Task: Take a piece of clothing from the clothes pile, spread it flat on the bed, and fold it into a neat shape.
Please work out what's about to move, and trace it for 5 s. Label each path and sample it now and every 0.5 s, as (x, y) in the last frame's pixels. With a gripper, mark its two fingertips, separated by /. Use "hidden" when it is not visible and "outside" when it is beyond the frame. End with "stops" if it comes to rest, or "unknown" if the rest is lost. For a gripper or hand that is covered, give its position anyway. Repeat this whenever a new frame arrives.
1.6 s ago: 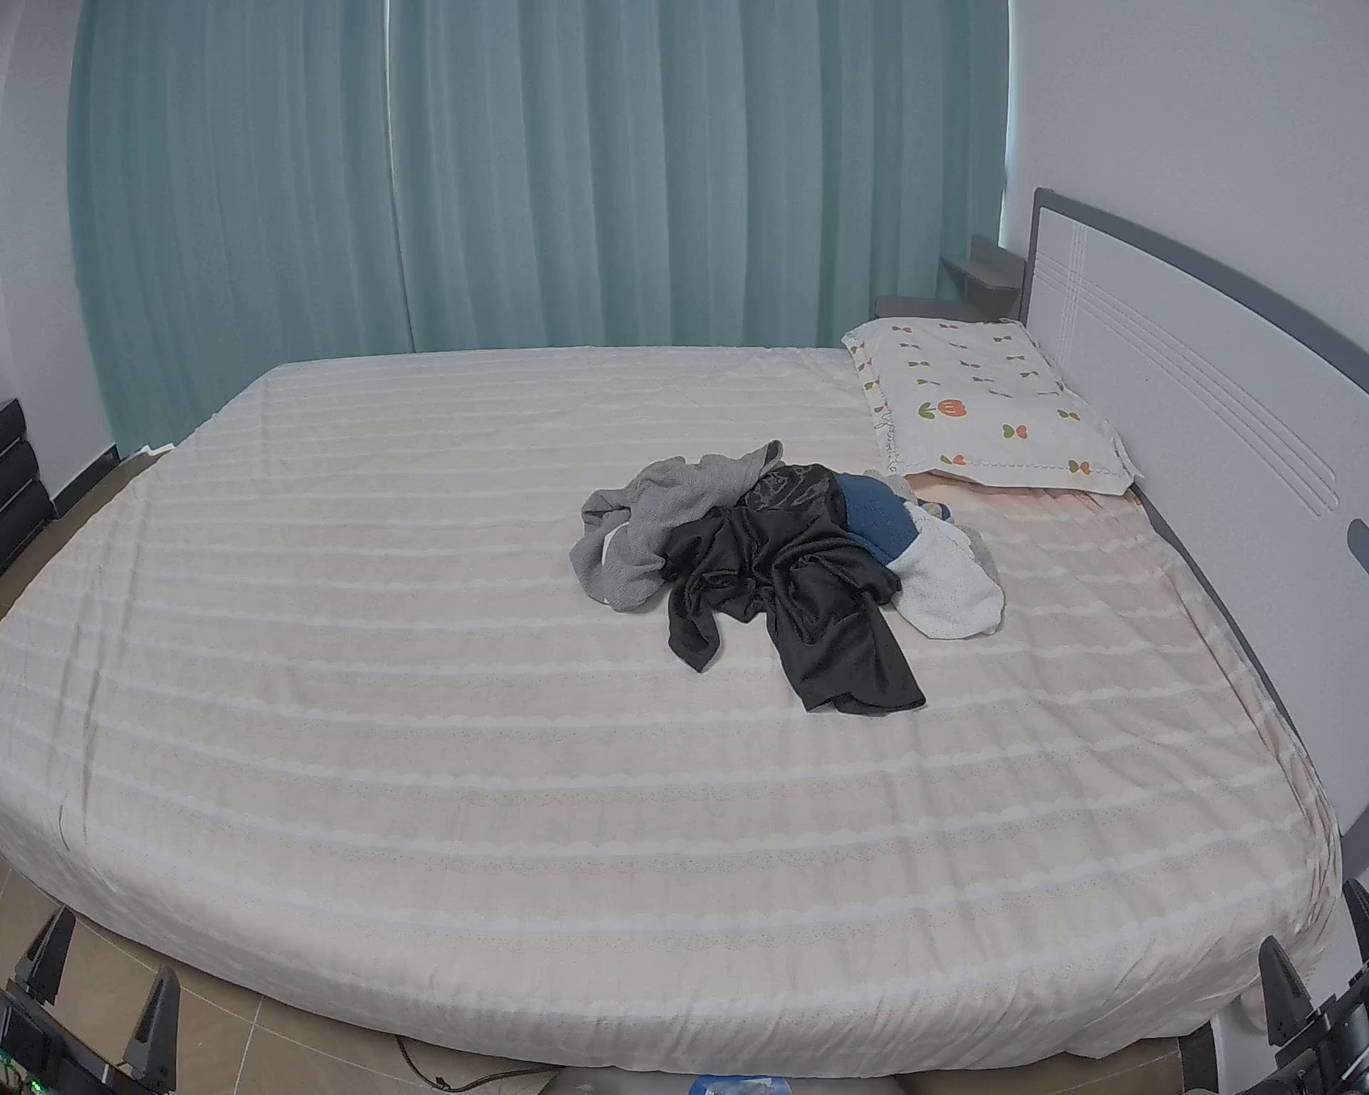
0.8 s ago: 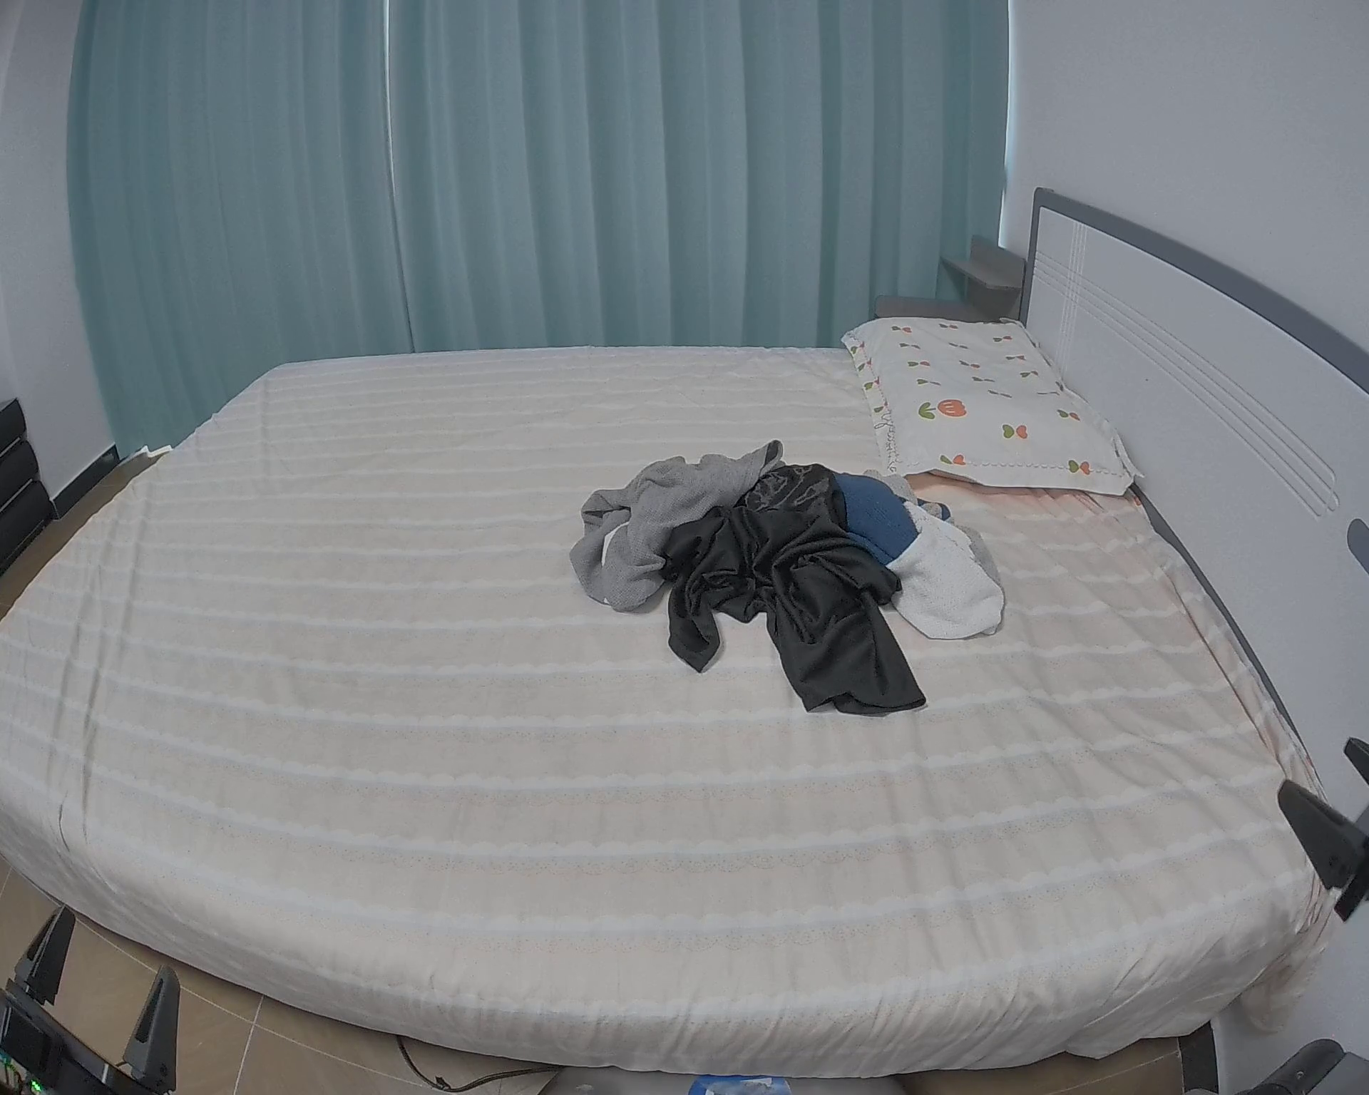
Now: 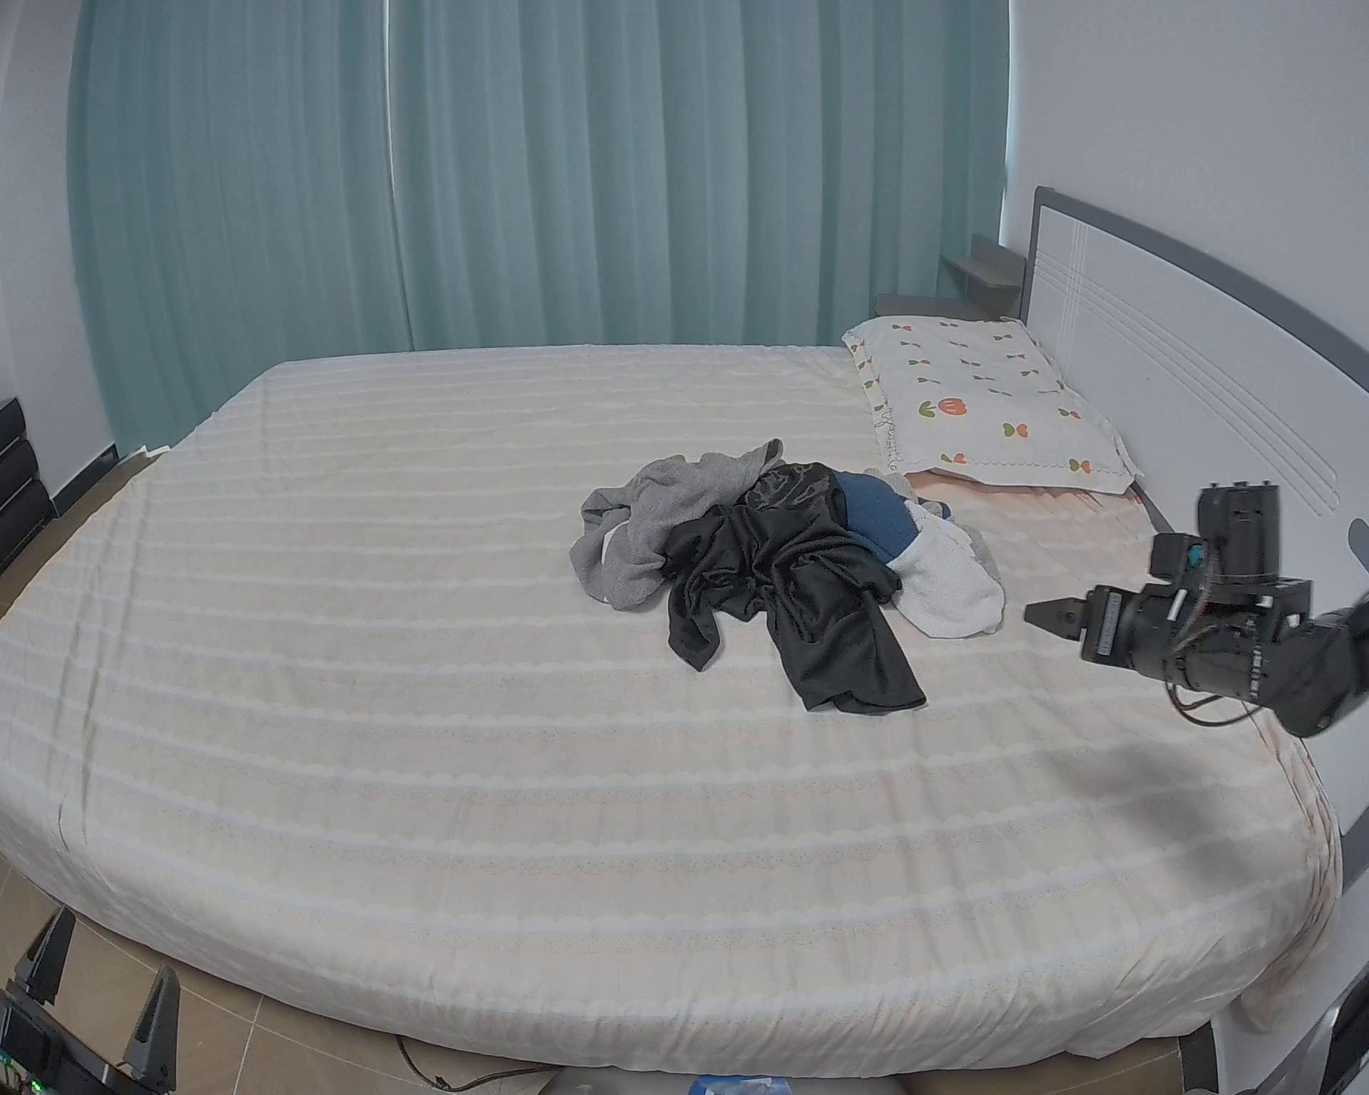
black T-shirt: (794, 590) (794, 590) (794, 590) (794, 591) (794, 592) (799, 599) (816, 595) (834, 575) (834, 563) (837, 548) (840, 538)
robot's left gripper: (72, 913)/(169, 970) (72, 913)/(169, 970) (72, 913)/(169, 970) (72, 913)/(169, 970) (72, 913)/(169, 970) (72, 911)/(172, 973) (24, 868)/(110, 921) (97, 763)/(194, 821) (321, 731)/(428, 758) (547, 721)/(649, 732) (616, 699)/(709, 703)
robot's right gripper: (1019, 603)/(1099, 623) (888, 633)/(960, 658) (844, 671)/(905, 689) (876, 675)/(882, 677) (898, 670)/(903, 673) (907, 607)/(912, 611) (915, 429)/(920, 435) (912, 376)/(917, 382) (916, 342)/(920, 349) (911, 305)/(914, 312) (919, 278)/(923, 285)

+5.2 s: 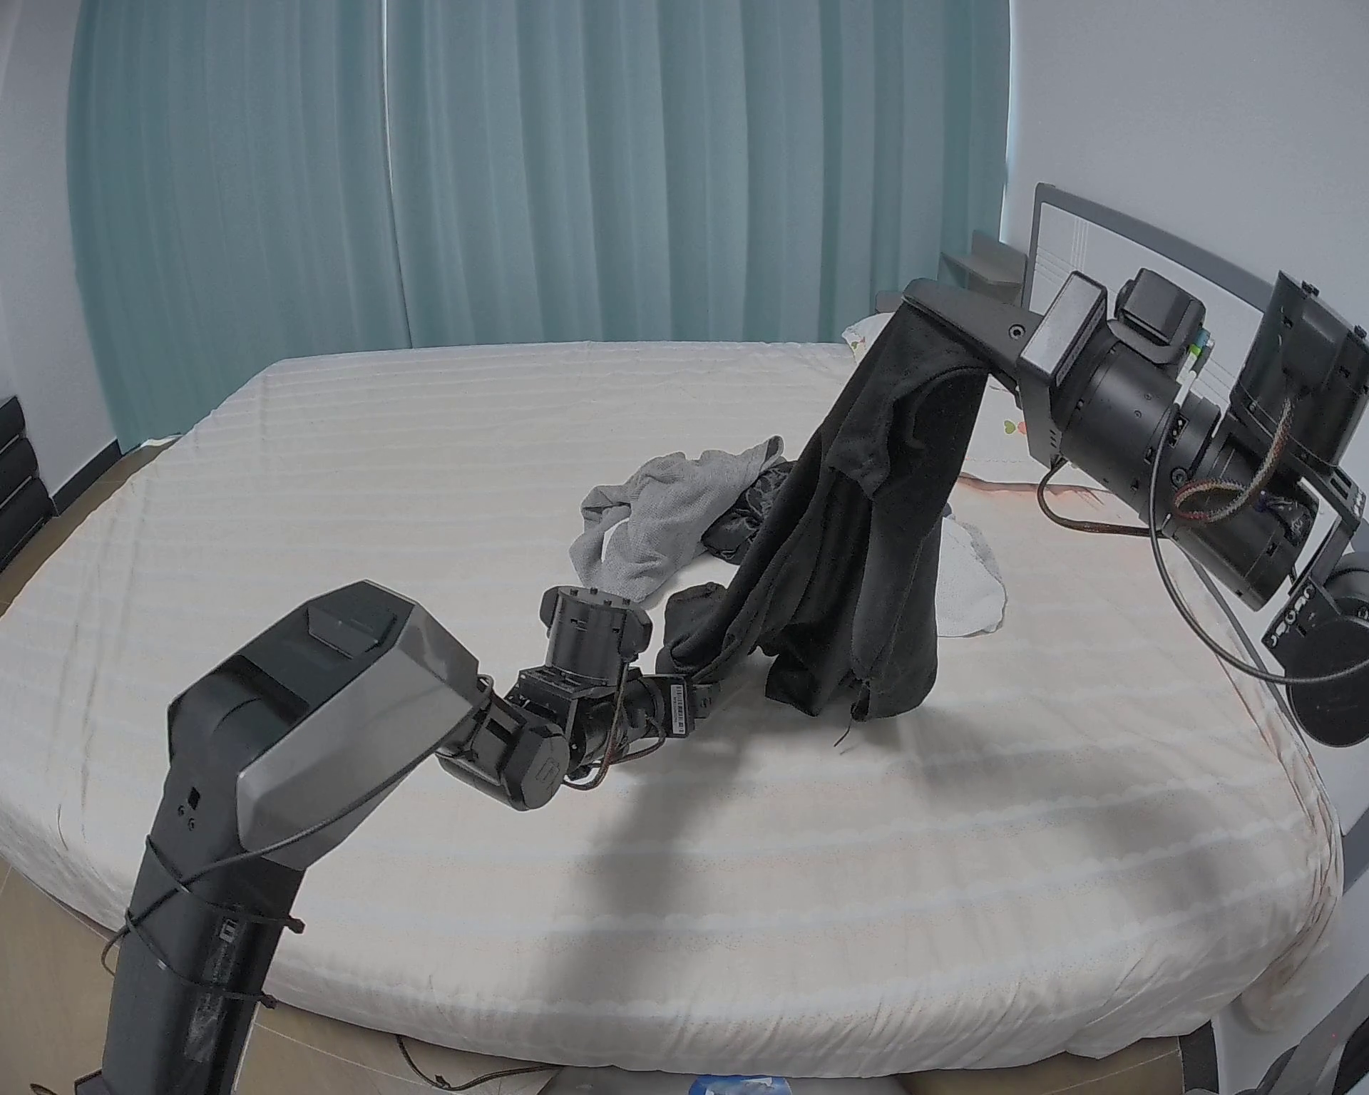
black T-shirt: (841, 537) (830, 577) (819, 617) (766, 610) (752, 661) (755, 681) (753, 684) (769, 680) (790, 675) (811, 670) (817, 676)
robot's left gripper: (630, 690)/(706, 689) (647, 692)/(652, 691) (595, 566)/(601, 563) (509, 435)/(515, 431) (532, 564)/(538, 560) (548, 671)/(554, 668) (542, 669)/(547, 664) (534, 656)/(539, 651) (521, 642)/(526, 637) (507, 625)/(512, 619) (496, 614)/(501, 608)
robot's right gripper: (926, 273)/(930, 281) (936, 319)/(939, 327) (912, 376)/(916, 382) (962, 298)/(966, 305) (924, 459)/(928, 464) (924, 527)/(928, 533) (916, 547)/(921, 552) (905, 542)/(909, 547) (895, 508)/(900, 512) (881, 472)/(886, 476) (883, 477)/(889, 481)

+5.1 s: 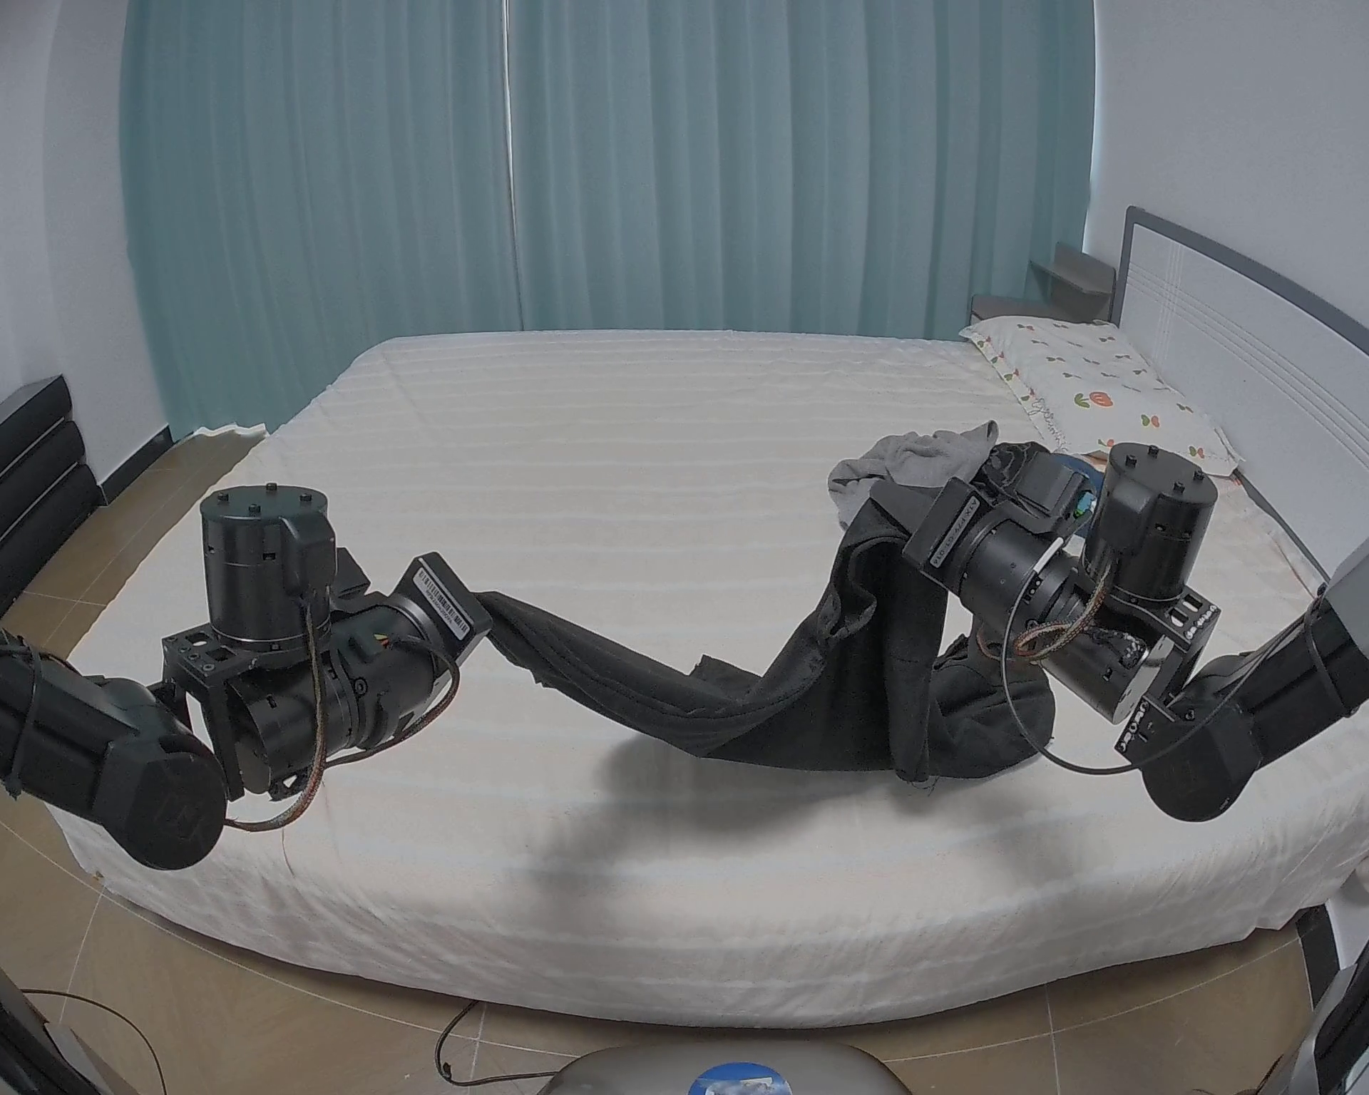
black T-shirt: (817, 678) (826, 687) (829, 701) (811, 700) (786, 638) (776, 627) (770, 633) (760, 694) (749, 759) (749, 787) (740, 798)
robot's left gripper: (496, 614)/(500, 608) (492, 615)/(497, 610) (495, 646)/(500, 640) (480, 686)/(486, 680) (404, 604)/(409, 596) (414, 388)/(419, 380) (486, 439)/(491, 432) (540, 501)/(544, 496) (557, 577)/(561, 573) (551, 623)/(591, 582) (476, 630)/(529, 557)
robot's right gripper: (884, 477)/(890, 482) (904, 481)/(909, 486) (940, 499)/(944, 504) (1009, 533)/(1014, 539) (1163, 348)/(1165, 356) (1179, 118)/(1181, 127) (1039, 216)/(1043, 223) (975, 350)/(979, 355) (939, 470)/(944, 474) (920, 533)/(935, 544) (956, 503)/(1006, 560)

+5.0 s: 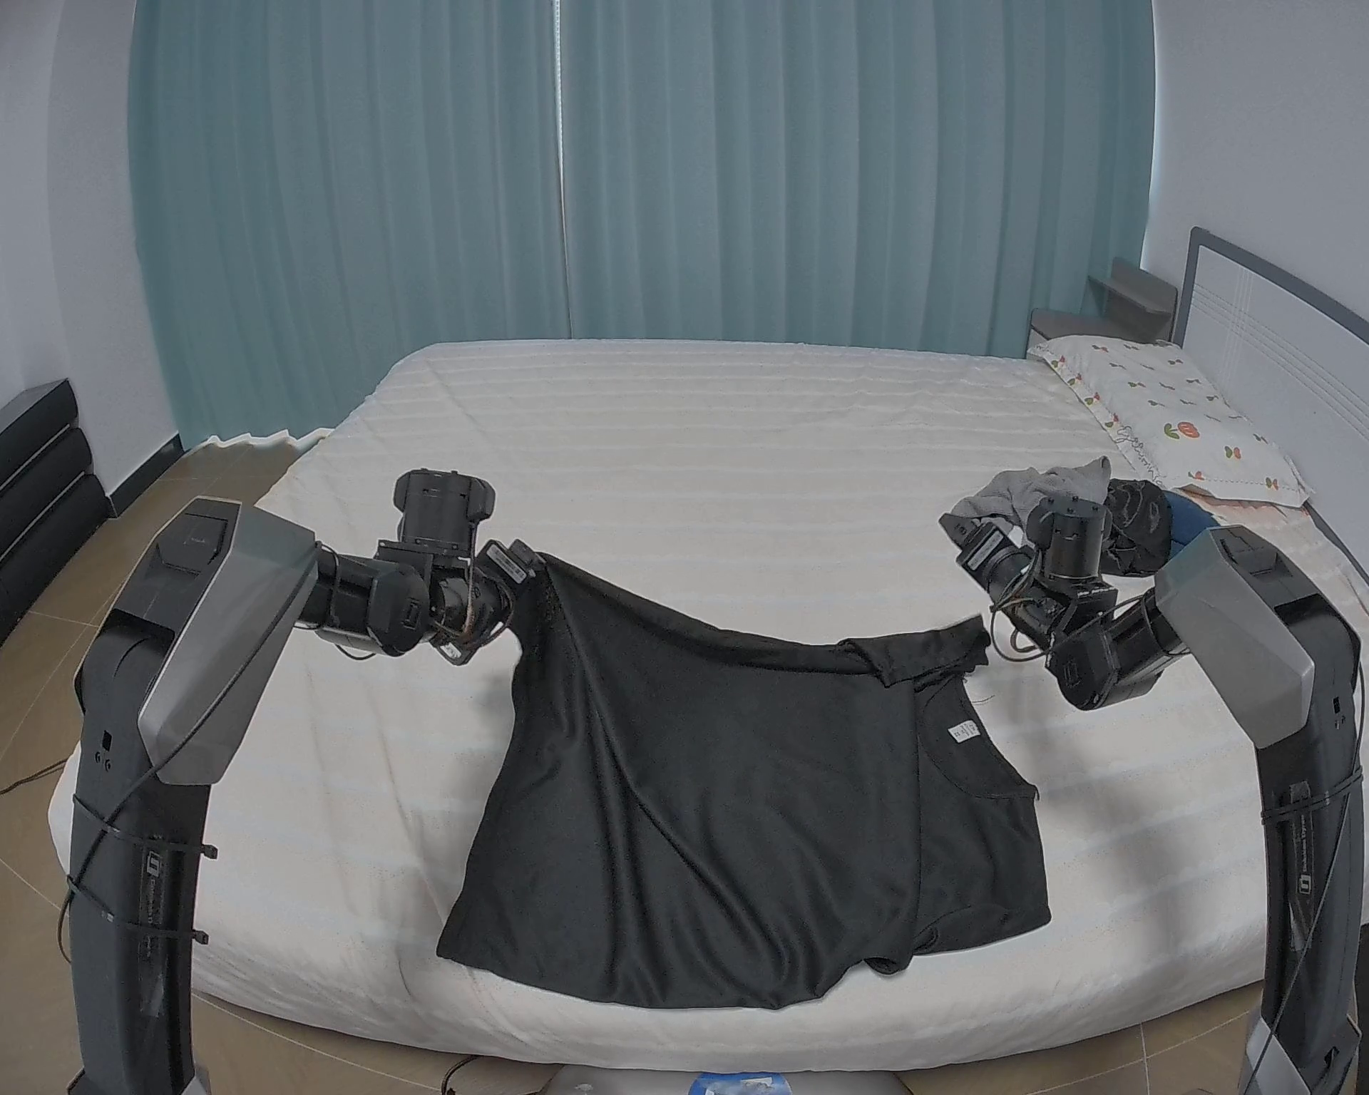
black T-shirt: (740, 798) (742, 806) (742, 811) (742, 832) stops
robot's left gripper: (476, 630)/(529, 557) (458, 660)/(509, 585) (450, 729)/(504, 651) (467, 769)/(522, 687) (465, 777)/(519, 695) stops
robot's right gripper: (956, 503)/(1006, 560) (958, 545)/(1006, 602) (943, 599)/(992, 655) (931, 614)/(981, 672) (895, 640)/(949, 697) (877, 614)/(931, 671) (888, 476)/(930, 536) (909, 549)/(953, 607) (942, 571)/(989, 627) (937, 590)/(987, 639) (950, 619)/(955, 623)

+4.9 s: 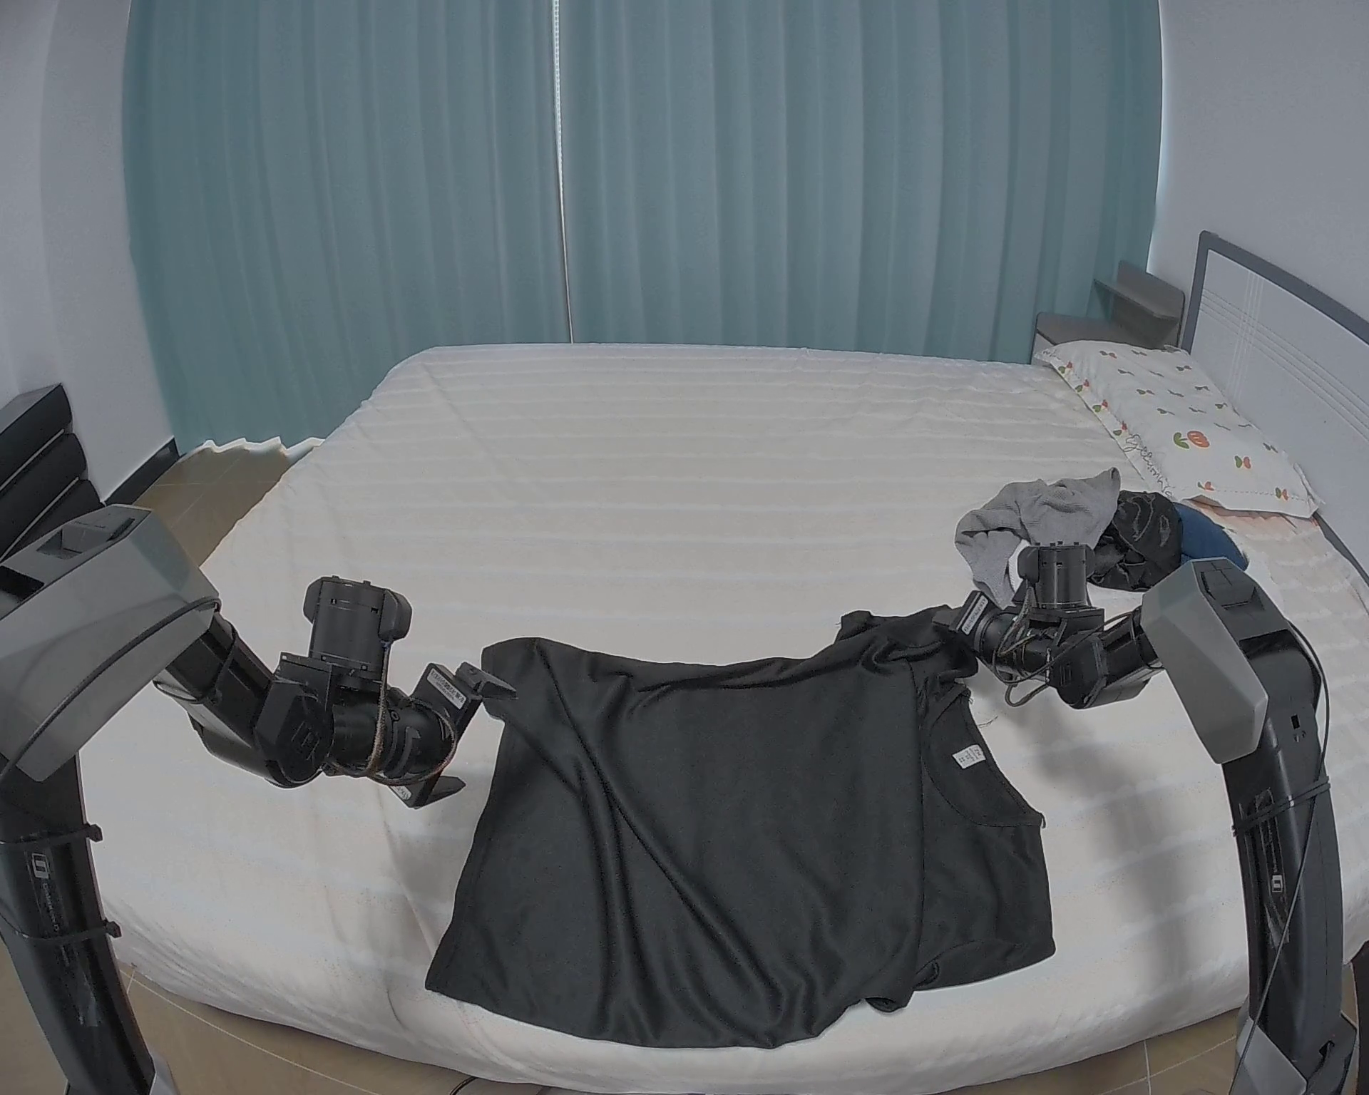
black T-shirt: (742, 836) (749, 826) (747, 826) (747, 826) (747, 826) (747, 826) (745, 824) (738, 807) (727, 791) (717, 782) (695, 766)
robot's left gripper: (462, 781)/(511, 697) (460, 777)/(509, 693) (460, 763)/(507, 678) (459, 692)/(504, 609) (471, 644)/(518, 576) (481, 667)/(529, 604) (493, 638)/(496, 635) (482, 572)/(485, 568) (456, 576)/(459, 573) (426, 548)/(428, 545) (395, 528)/(397, 525)
robot's right gripper: (946, 616)/(961, 630) (966, 546)/(969, 549) (933, 562)/(979, 606) (960, 609)/(1003, 665) (994, 609)/(1019, 684) (997, 611)/(1021, 686) (996, 613)/(1020, 688) (999, 612)/(1023, 688) (996, 609)/(1020, 683) (993, 624)/(1021, 696) (992, 636)/(1022, 706)

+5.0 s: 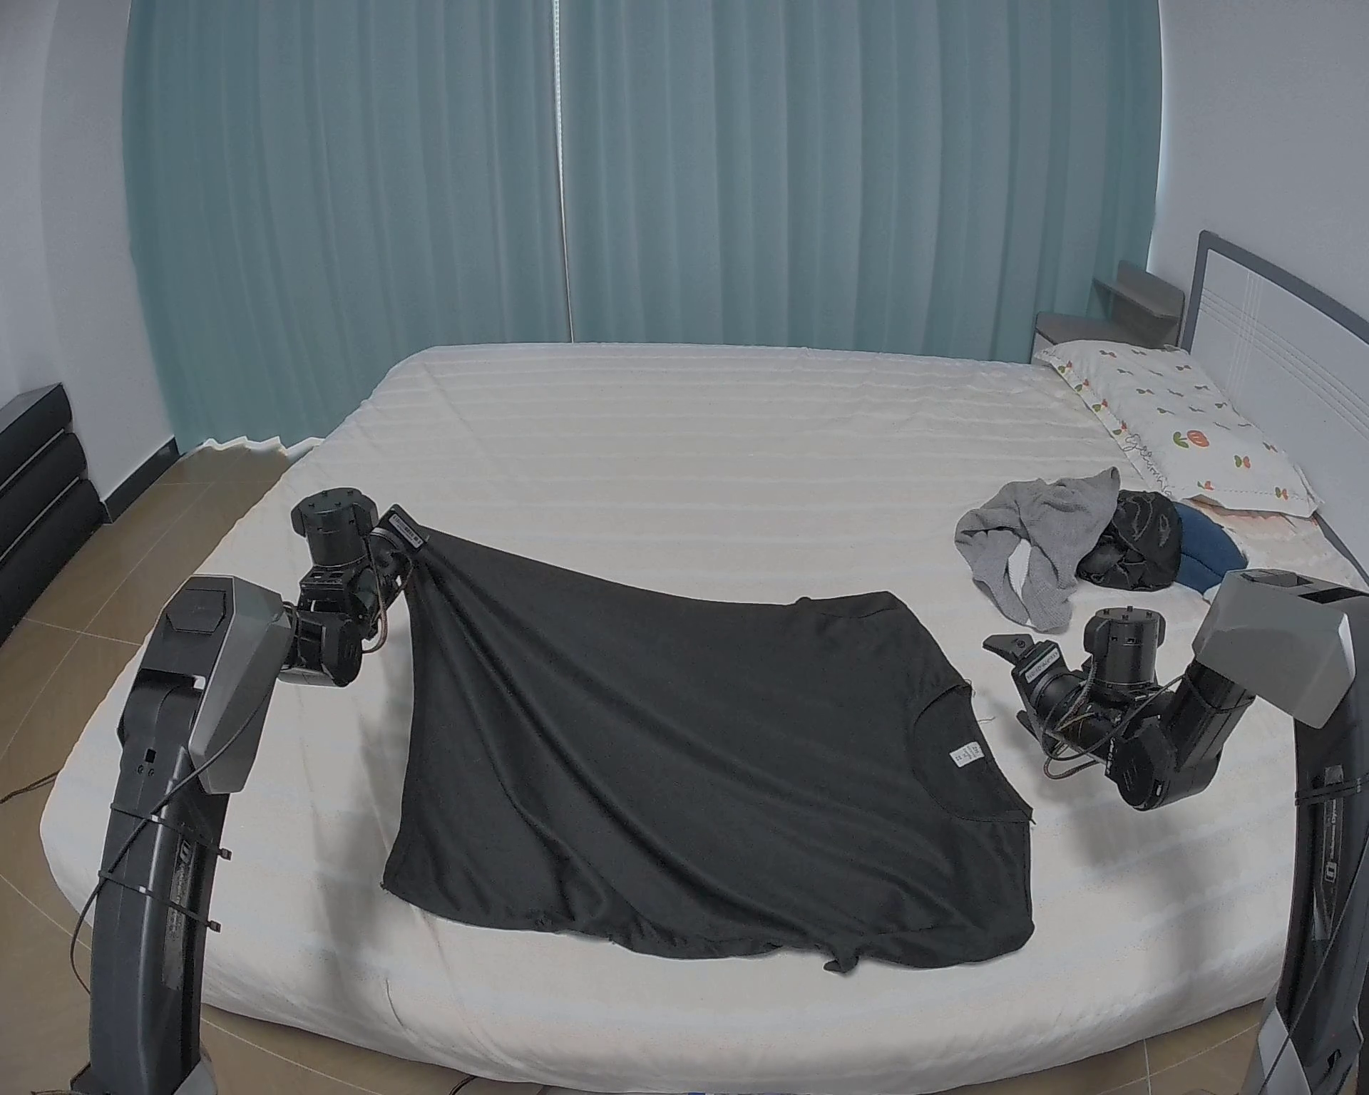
black T-shirt: (695, 766) (695, 774) (695, 778) (695, 778) (697, 744) (699, 706) (699, 706) (698, 706) (693, 706) (685, 705) (679, 701)
robot's left gripper: (395, 528)/(397, 525) (396, 567)/(424, 540) (378, 626)/(427, 571) (364, 706)/(413, 635) (377, 812)/(422, 729) (395, 817)/(443, 740) (400, 807)/(452, 736) (426, 787)/(430, 783) (390, 805)/(393, 800) (329, 792)/(332, 787) (307, 773)/(310, 768)
robot's right gripper: (992, 636)/(1022, 706) (990, 645)/(1023, 713) (982, 663)/(1021, 728) (975, 683)/(1023, 745) (979, 736)/(1032, 795) (979, 742)/(1032, 800) (968, 752)/(1023, 808) (962, 761)/(1018, 816) (955, 777)/(1013, 830) (945, 769)/(1001, 822) (971, 758)/(974, 760)

